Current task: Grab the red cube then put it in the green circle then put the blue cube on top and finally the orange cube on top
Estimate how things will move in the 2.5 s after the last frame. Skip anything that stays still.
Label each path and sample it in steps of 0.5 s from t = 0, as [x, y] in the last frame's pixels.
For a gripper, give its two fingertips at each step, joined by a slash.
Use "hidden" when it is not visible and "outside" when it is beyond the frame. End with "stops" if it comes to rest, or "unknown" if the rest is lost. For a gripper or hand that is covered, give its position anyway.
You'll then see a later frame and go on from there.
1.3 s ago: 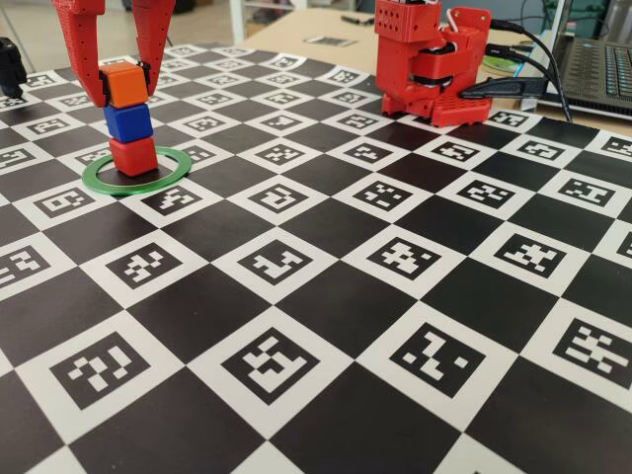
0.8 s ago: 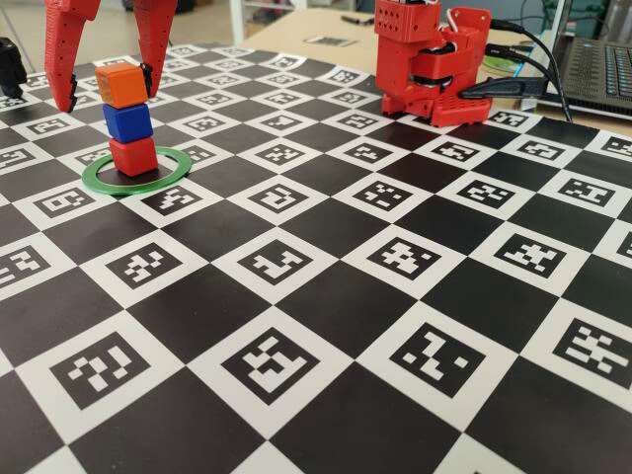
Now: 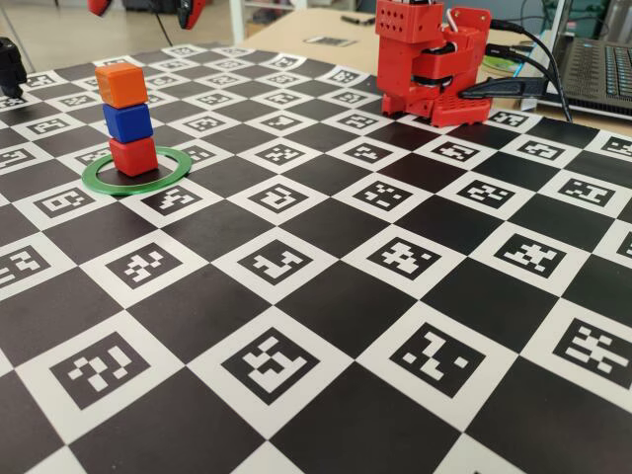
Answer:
red robot gripper: [99, 15]/[186, 28] [179, 63]/[231, 70] [259, 111]/[276, 113] [319, 139]/[314, 138] [349, 136]/[341, 136] [351, 136]/[343, 137]

